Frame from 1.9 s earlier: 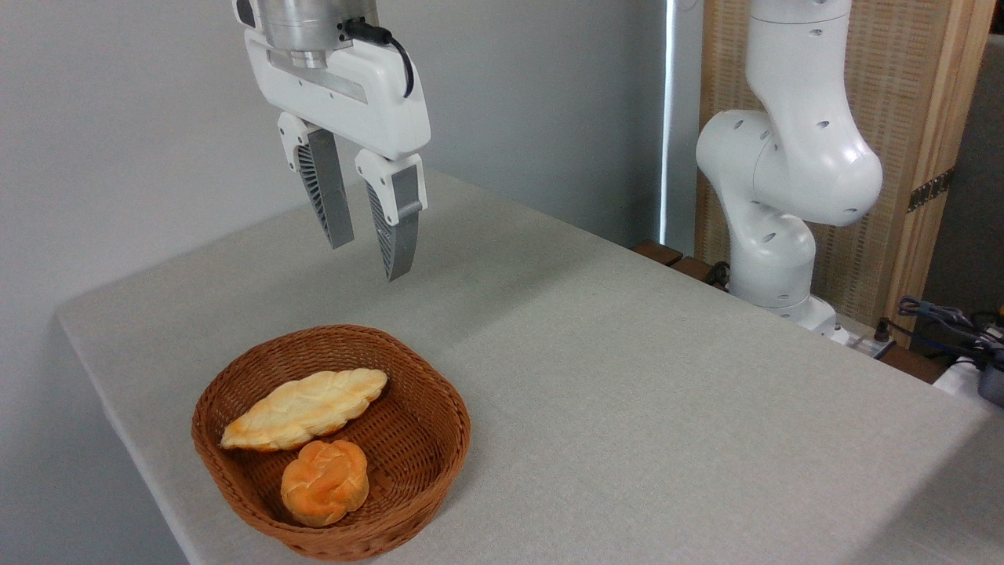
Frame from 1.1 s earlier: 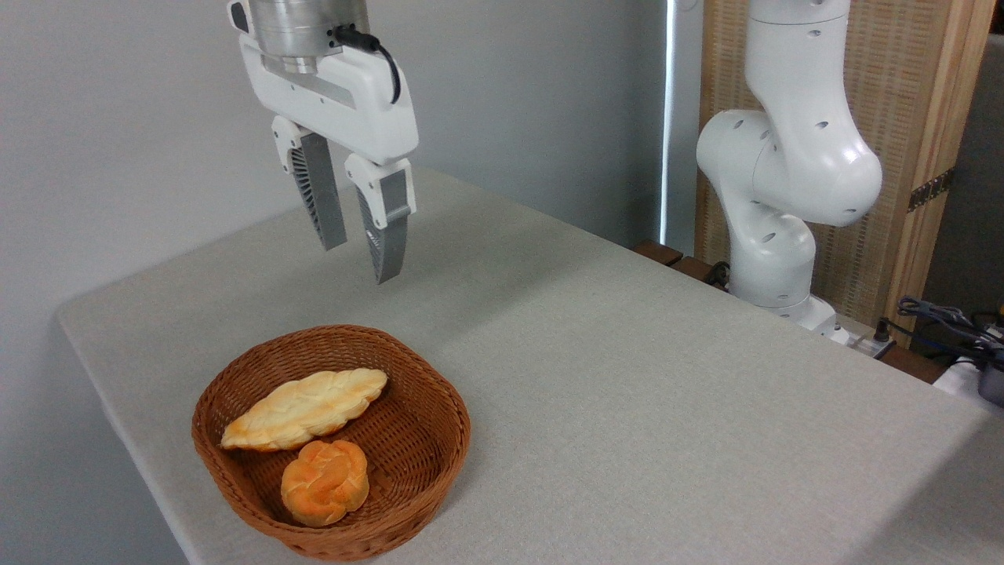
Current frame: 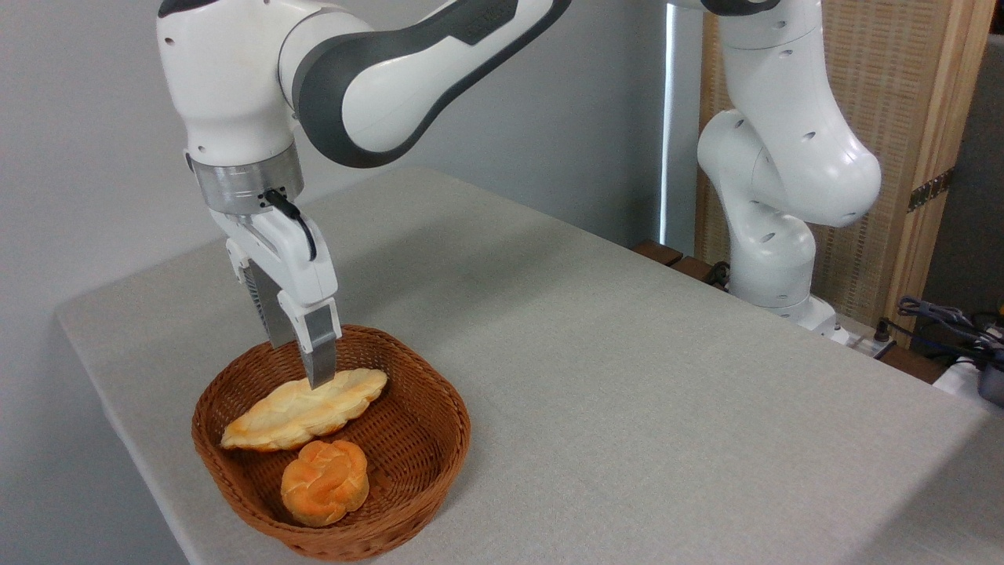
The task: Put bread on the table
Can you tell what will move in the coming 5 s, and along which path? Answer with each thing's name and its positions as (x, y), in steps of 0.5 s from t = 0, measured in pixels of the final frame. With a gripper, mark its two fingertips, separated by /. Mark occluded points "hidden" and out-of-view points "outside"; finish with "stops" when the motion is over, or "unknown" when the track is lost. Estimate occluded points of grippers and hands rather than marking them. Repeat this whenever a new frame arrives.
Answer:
long braided bread: (304, 410) (304, 410) (304, 410) (304, 410) (303, 410) (300, 410) (300, 411) (298, 407) (289, 396) (300, 353) (343, 266)
robot gripper: (282, 344)/(322, 383) (304, 366)/(344, 405) (348, 367)/(386, 397) (329, 375)/(370, 410) (309, 383)/(347, 417) (300, 385)/(338, 419) (302, 387)/(338, 419) (301, 386)/(330, 411) (292, 370)/(319, 391) (307, 330)/(332, 350) (350, 241)/(378, 261)

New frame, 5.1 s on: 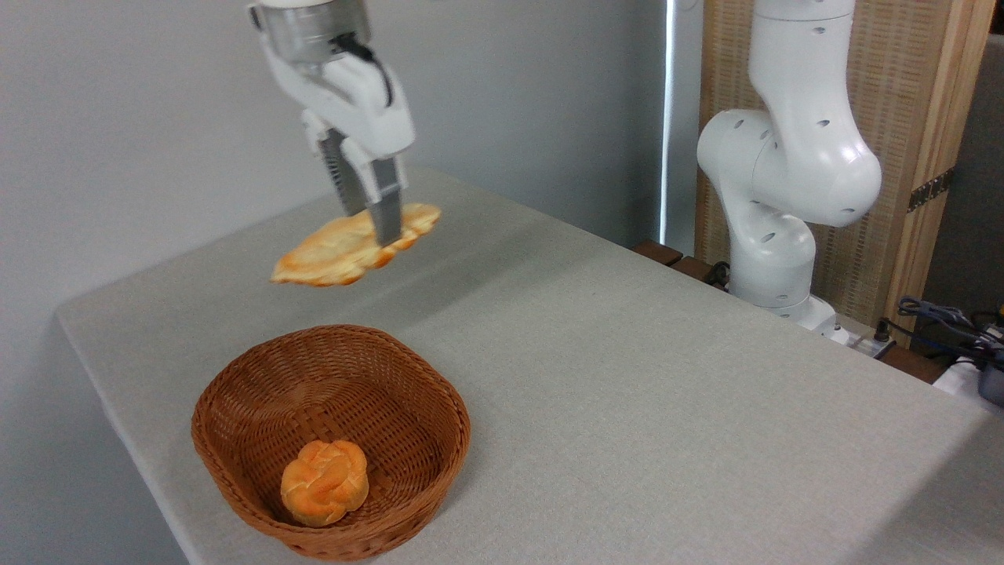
long braided bread: (353, 246) (402, 255) (450, 264) (499, 273) (469, 339) stops
robot gripper: (359, 221)/(389, 242) (393, 221)/(426, 245) (427, 221)/(462, 249) (461, 221)/(499, 253) (450, 217)/(491, 248) (389, 212)/(431, 245) (328, 207)/(372, 242) (333, 240)/(384, 275) (329, 246)/(381, 282) (329, 246)/(381, 282) (338, 253)/(388, 286)

